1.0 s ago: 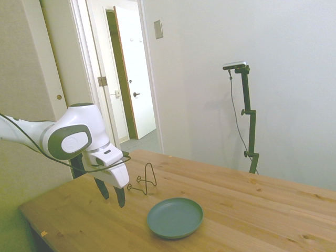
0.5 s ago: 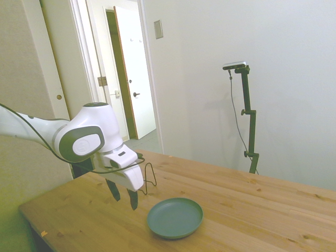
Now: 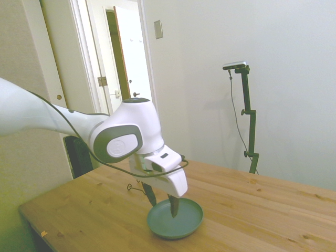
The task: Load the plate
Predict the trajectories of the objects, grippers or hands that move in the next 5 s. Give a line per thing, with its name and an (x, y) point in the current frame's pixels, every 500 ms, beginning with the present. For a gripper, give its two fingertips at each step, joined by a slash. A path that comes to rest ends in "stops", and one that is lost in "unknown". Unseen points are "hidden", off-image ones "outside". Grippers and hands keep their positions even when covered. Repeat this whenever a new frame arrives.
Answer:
green plate: (175, 218) (175, 218) (175, 218) (175, 218) (175, 218) (173, 217) (170, 215) (165, 208) (150, 177) (133, 141) (132, 141)
gripper: (170, 213)/(152, 203) (209, 221)/(187, 209) (211, 233)/(189, 219) (201, 235)/(181, 221) (199, 235)/(180, 221) (194, 231)/(183, 222) (191, 227)/(189, 225) (185, 216)/(185, 216) (164, 170)/(164, 170) (140, 123)/(140, 123) (135, 125)/(135, 125)

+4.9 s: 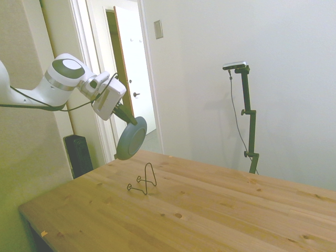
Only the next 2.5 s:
green plate: (132, 138) (135, 151) (138, 160) (140, 165) (141, 168) (141, 170)
gripper: (136, 122)/(136, 122) (136, 135)/(136, 135) (138, 143)/(138, 143) (140, 149)/(140, 149) (141, 151)/(141, 151) (141, 148)/(140, 151)

